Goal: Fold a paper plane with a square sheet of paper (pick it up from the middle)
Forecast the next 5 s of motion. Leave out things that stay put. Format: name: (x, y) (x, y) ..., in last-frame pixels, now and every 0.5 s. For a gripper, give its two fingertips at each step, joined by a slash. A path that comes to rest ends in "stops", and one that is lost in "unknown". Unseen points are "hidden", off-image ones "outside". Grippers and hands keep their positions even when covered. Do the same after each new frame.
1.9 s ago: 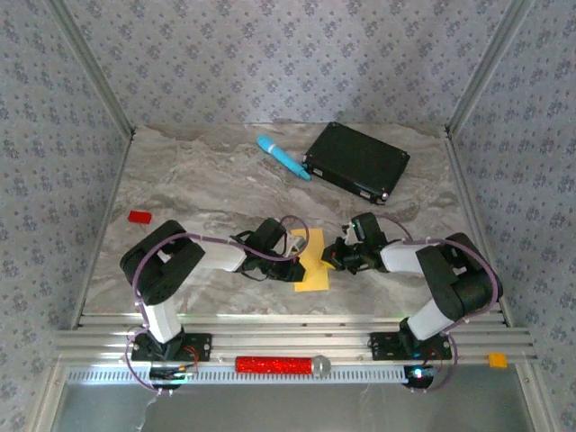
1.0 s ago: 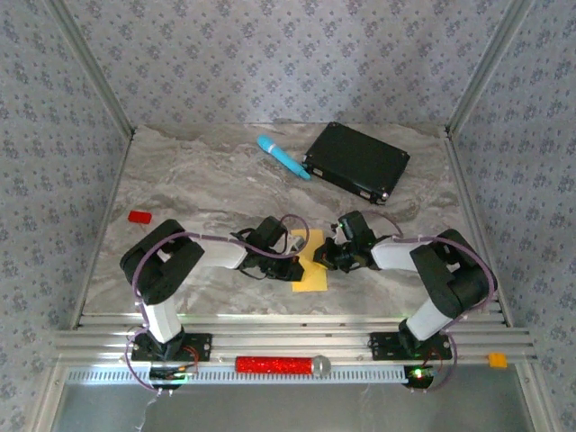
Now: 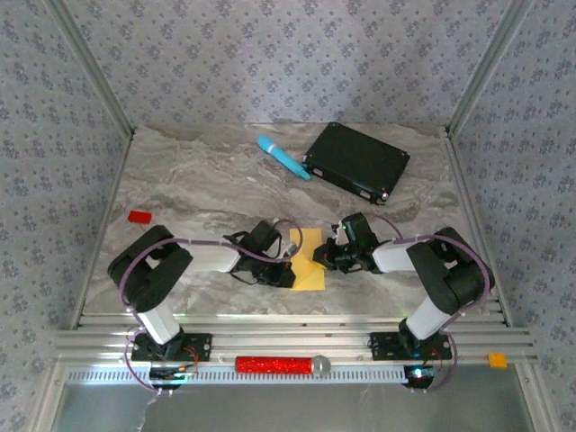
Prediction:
robot's left gripper: (294, 285)/(294, 286) (294, 277)/(295, 277) (295, 270)/(295, 270) (295, 267)/(295, 267) (294, 261)/(294, 261) (289, 252)/(289, 252) (301, 271)/(301, 271) (300, 279)/(300, 279) (300, 279)/(300, 279) (299, 279)/(299, 279) (300, 264)/(300, 264)
robot's right gripper: (313, 260)/(313, 260) (313, 260)/(313, 260) (313, 260)/(313, 260) (311, 263)/(312, 263) (310, 263)/(310, 263) (317, 258)/(317, 258) (312, 260)/(312, 260) (308, 265)/(308, 265) (316, 264)/(316, 264) (328, 258)/(328, 258) (319, 276)/(328, 280)

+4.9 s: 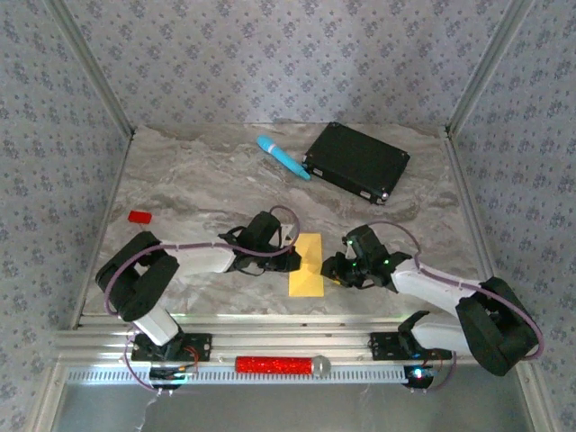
yellow sheet of paper: (305, 265) (305, 264) (306, 264) (306, 263) (309, 258) (311, 253) (319, 246) (349, 245) (336, 265) (326, 264) (316, 264)
robot's left gripper: (300, 265)/(301, 265) (297, 270)/(297, 270) (298, 271)/(298, 271) (298, 271)/(298, 271) (298, 270)/(298, 270) (296, 265)/(296, 265) (267, 245)/(268, 245) (236, 243)/(238, 241) (218, 247)/(222, 245) (220, 252)/(225, 248) (239, 255)/(244, 251)
robot's right gripper: (322, 272)/(328, 276) (311, 287)/(322, 292) (306, 279)/(317, 284) (310, 259)/(319, 266) (314, 263)/(317, 266) (314, 263)/(315, 264) (326, 242)/(328, 243) (352, 237)/(353, 237) (325, 257)/(329, 256) (284, 261)/(297, 260) (296, 253)/(306, 255)

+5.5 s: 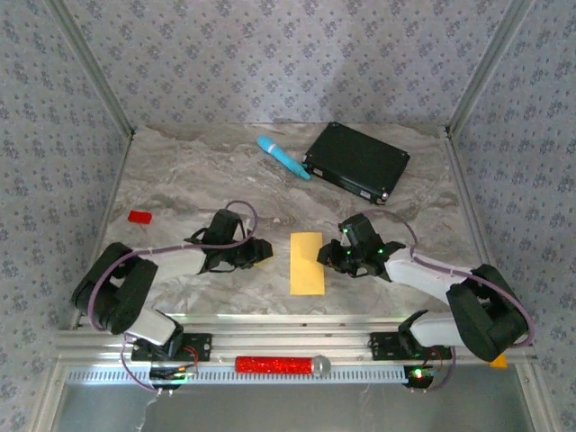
yellow sheet of paper: (307, 264) (308, 264) (308, 264) (309, 263) (306, 261) (300, 258) (294, 255) stops
robot's left gripper: (267, 257)/(273, 253) (282, 260)/(289, 256) (289, 266)/(296, 262) (292, 264)/(294, 264) (293, 262)/(293, 262) (280, 251)/(280, 251) stops
robot's right gripper: (318, 259)/(322, 261) (316, 266)/(317, 266) (319, 268)/(319, 269) (318, 268)/(319, 269) (315, 265)/(319, 269) (305, 259)/(316, 261) (290, 278)/(301, 270) (281, 280)/(291, 268) (279, 288)/(288, 273) (282, 280)/(290, 269) (284, 278)/(288, 273)

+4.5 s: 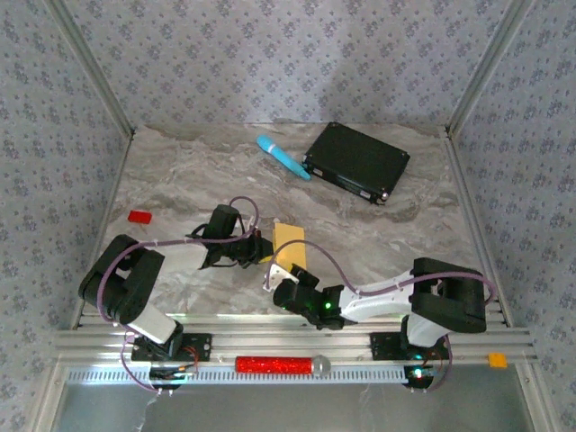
robot's left gripper: (277, 253)/(277, 253) (277, 253)/(277, 253) (277, 253)/(277, 253) (262, 256)/(271, 249) (261, 240)/(265, 238) (279, 241)/(281, 240) (284, 240)/(285, 240) (284, 248)/(285, 248) stops
robot's right gripper: (282, 280)/(290, 269) (284, 278)/(288, 273) (284, 277)/(286, 274) (284, 274)/(285, 274) (283, 278)/(283, 278) (282, 281)/(282, 281) (282, 282)/(283, 282) (283, 282)/(283, 282) (292, 277)/(293, 277) (296, 276)/(297, 276) (300, 275)/(300, 275)

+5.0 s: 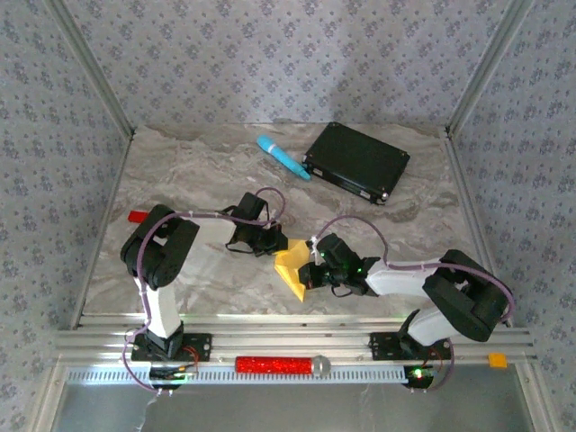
robot's left gripper: (288, 250)/(288, 250) (288, 250)/(288, 250) (288, 250)/(288, 250) (288, 250)/(288, 250) (276, 236)/(284, 233) (281, 267)/(282, 267) (287, 263)/(289, 262) (281, 268)/(283, 267) stops

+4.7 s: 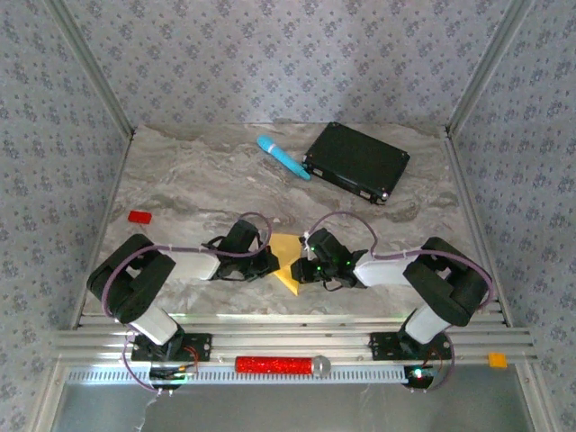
robot's left gripper: (278, 268)/(279, 268) (278, 268)/(279, 268) (278, 268)/(279, 268) (278, 268)/(279, 268) (278, 268)/(279, 268) (279, 268)/(279, 268) (279, 268)/(279, 267) (276, 266)/(277, 266) (286, 276)/(286, 275) (278, 270)/(278, 270) (262, 261)/(262, 261)
robot's right gripper: (293, 272)/(295, 272) (289, 265)/(296, 265) (284, 284)/(285, 284) (289, 292)/(290, 292) (281, 283)/(283, 283) (291, 298)/(294, 299) (285, 279)/(286, 280) (289, 289)/(290, 289) stops

